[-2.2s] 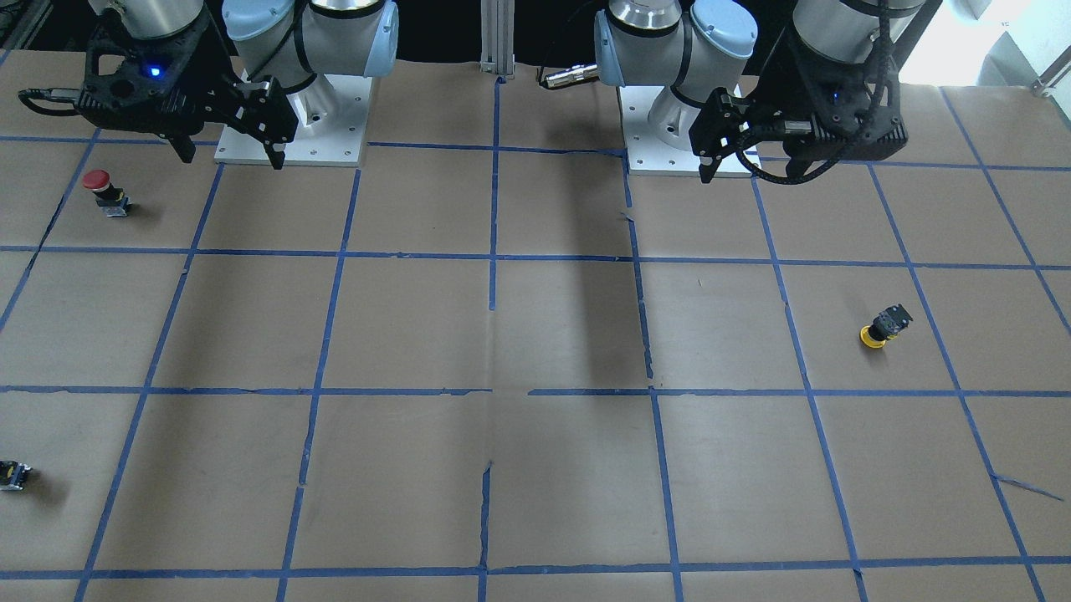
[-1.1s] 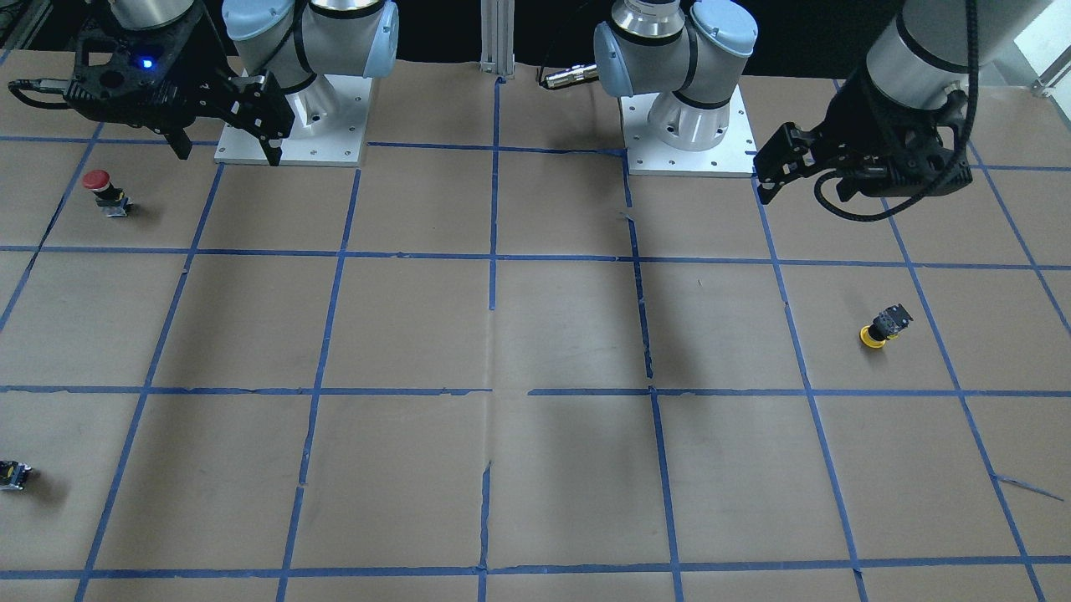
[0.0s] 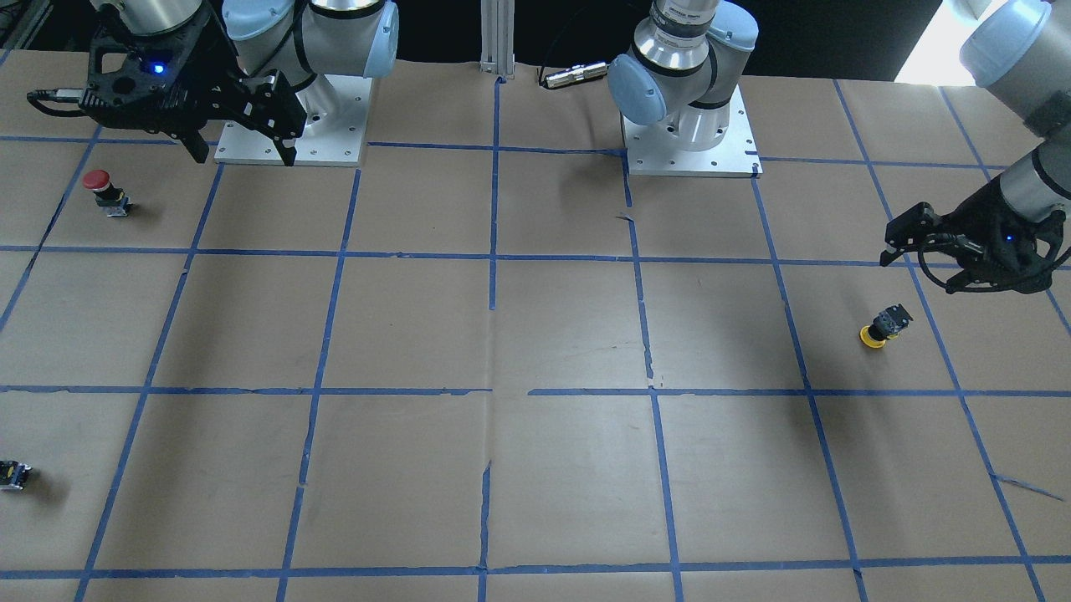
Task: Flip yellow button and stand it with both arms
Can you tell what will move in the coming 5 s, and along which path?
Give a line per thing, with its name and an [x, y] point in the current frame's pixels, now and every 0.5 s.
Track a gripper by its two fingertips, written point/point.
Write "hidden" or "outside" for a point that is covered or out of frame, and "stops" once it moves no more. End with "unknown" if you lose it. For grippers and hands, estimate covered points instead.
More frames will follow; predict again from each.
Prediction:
yellow push button: [885, 326] [885, 326] [885, 326] [885, 326] [885, 326] [885, 326] [885, 326] [860, 319] [798, 303] [737, 287] [625, 257]
robot's left gripper: [944, 287]/[883, 262] [963, 314]/[909, 273] [939, 327]/[898, 280] [921, 334]/[883, 288] [909, 340]/[875, 293] [906, 339]/[875, 295] [906, 336]/[878, 298] [898, 329]/[883, 308] [867, 309]/[850, 288] [761, 291]/[746, 269] [641, 265]/[630, 239]
robot's right gripper: [290, 164]/[210, 162] [292, 170]/[213, 168] [296, 185]/[219, 182] [295, 184]/[218, 181] [293, 185]/[216, 182] [292, 187]/[215, 184] [292, 187]/[215, 184] [292, 187]/[215, 184] [298, 185]/[222, 181] [308, 185]/[251, 165] [313, 180]/[288, 152]

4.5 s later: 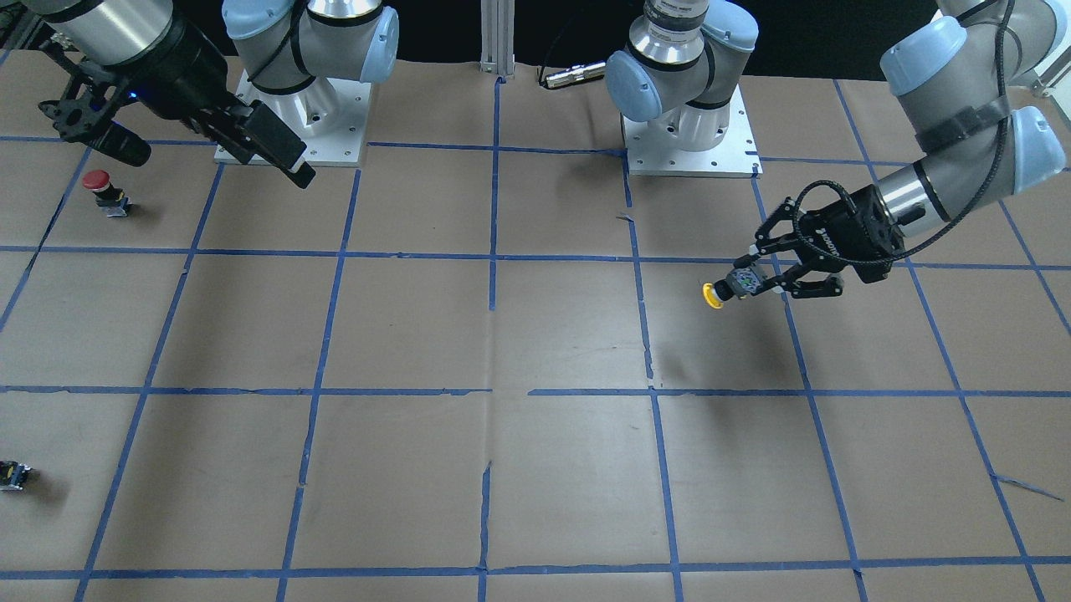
yellow push button: [733, 286] [619, 256] [522, 189] [488, 152] [475, 134] [466, 120] stops
robot's left gripper: [754, 290]/[739, 267] [634, 262]/[623, 236] [530, 192]/[525, 160] [503, 161]/[504, 127] [487, 140]/[489, 105] [478, 131]/[480, 96] stops
robot's right gripper: [308, 184]/[254, 163] [314, 180]/[290, 151] [350, 162]/[339, 120] [368, 151]/[372, 99] [364, 163]/[382, 105] [384, 161]/[401, 101] [405, 146]/[419, 86] [410, 133]/[425, 74] [418, 131]/[432, 71] [424, 133]/[436, 73] [440, 129]/[448, 71]

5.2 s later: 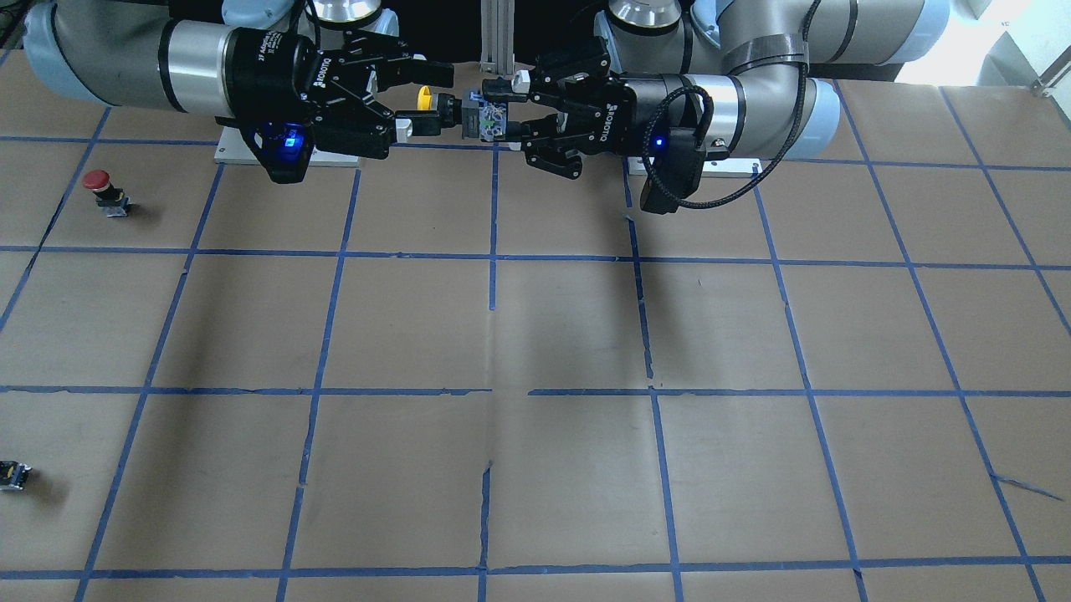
yellow push button: [464, 117] [462, 114] [456, 112] [450, 110] [356, 139] [260, 169] [149, 208] [53, 245] [48, 274] [43, 304] [39, 330]
robot's left gripper: [477, 129]/[480, 94] [477, 128]/[479, 93] [479, 133]/[482, 85] [506, 159]/[506, 85] [603, 229]/[573, 176] [715, 265]/[655, 235] [756, 250]/[677, 232] [761, 229]/[682, 225] [775, 227]/[696, 225] stops
robot's right gripper: [442, 128]/[450, 75] [449, 118]/[453, 91] [448, 117]/[452, 90] [435, 121]/[440, 95] [345, 138]/[348, 115] [251, 176]/[242, 162] [132, 208]/[107, 208] [58, 238]/[28, 253] [23, 278]/outside [32, 305]/[8, 327] [49, 319]/[27, 341]

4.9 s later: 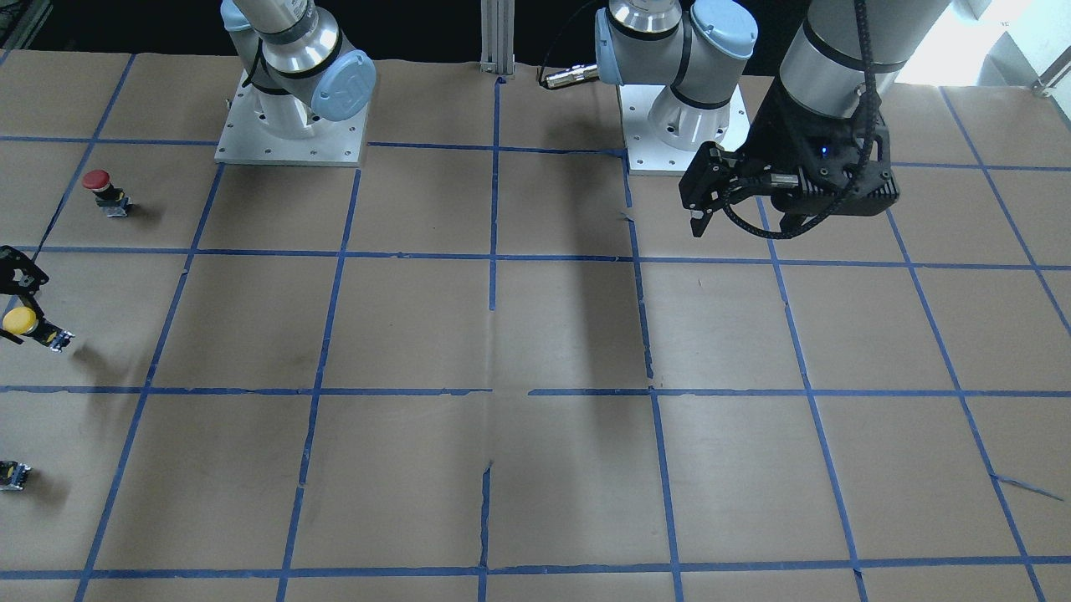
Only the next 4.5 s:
yellow push button: [38, 329] [40, 339] [42, 348] stops
robot's right gripper: [48, 318]/[26, 341] [55, 322]/[34, 345] [60, 322]/[32, 351] [55, 310]/[3, 359] [21, 290]/outside [73, 254]/outside [192, 242]/[120, 229] [279, 184]/[204, 168] [297, 147]/[220, 134] [302, 152]/[224, 141]

